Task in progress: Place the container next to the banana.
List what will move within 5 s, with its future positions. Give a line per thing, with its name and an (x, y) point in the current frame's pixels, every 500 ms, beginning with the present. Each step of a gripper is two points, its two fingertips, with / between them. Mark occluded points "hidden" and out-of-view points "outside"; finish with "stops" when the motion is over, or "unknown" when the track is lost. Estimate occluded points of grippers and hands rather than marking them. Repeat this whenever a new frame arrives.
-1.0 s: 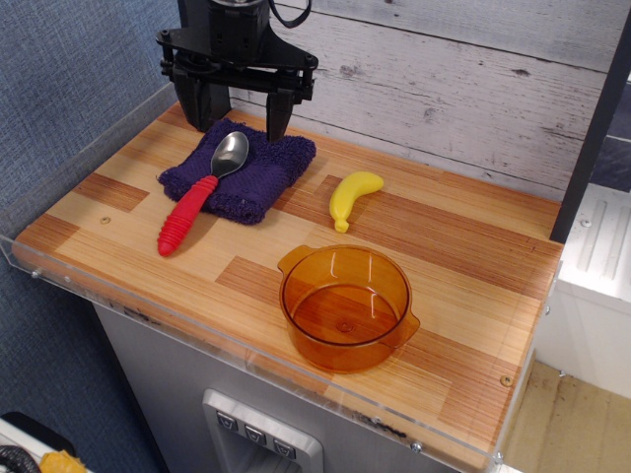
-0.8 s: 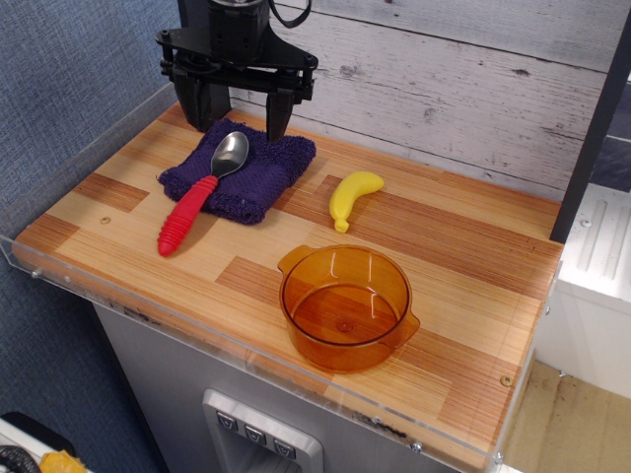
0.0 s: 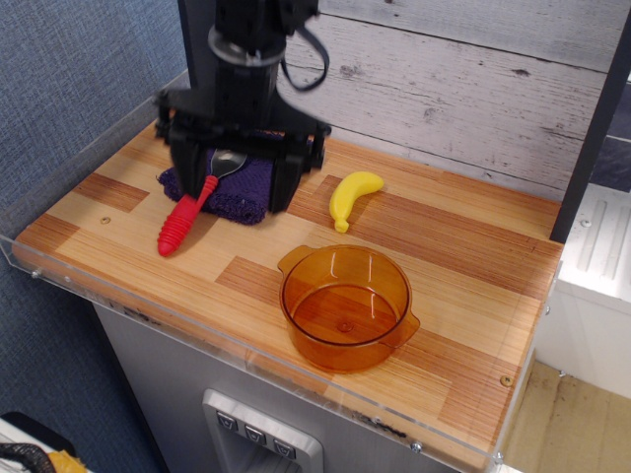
orange transparent pot: (347, 307) (347, 307) (347, 307) (351, 309) (357, 311) (387, 272) (433, 216) (450, 210) stops
black robot gripper: (192, 197)/(277, 213) (215, 291)/(300, 296) (249, 320)/(330, 321) (267, 334)/(323, 333) (290, 338)/(309, 334) (322, 297)/(340, 293) (371, 241)/(385, 238) (389, 237)/(408, 231) (382, 234)/(419, 225) (363, 220)/(429, 211) (329, 192)/(405, 202)

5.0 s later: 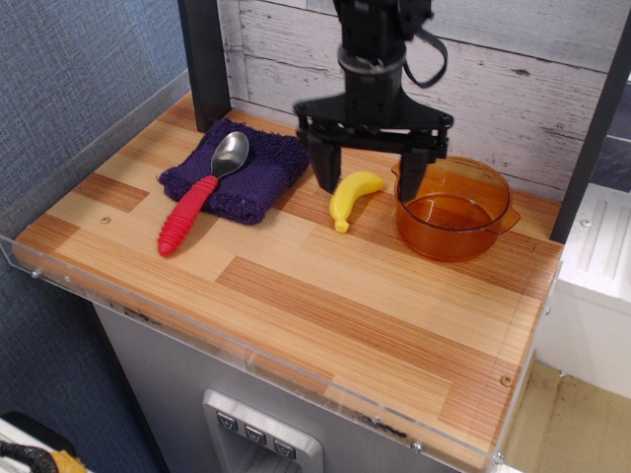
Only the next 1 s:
black robot gripper: (329, 192)/(405, 202) (221, 186)/(291, 206) (127, 197)/(187, 223)

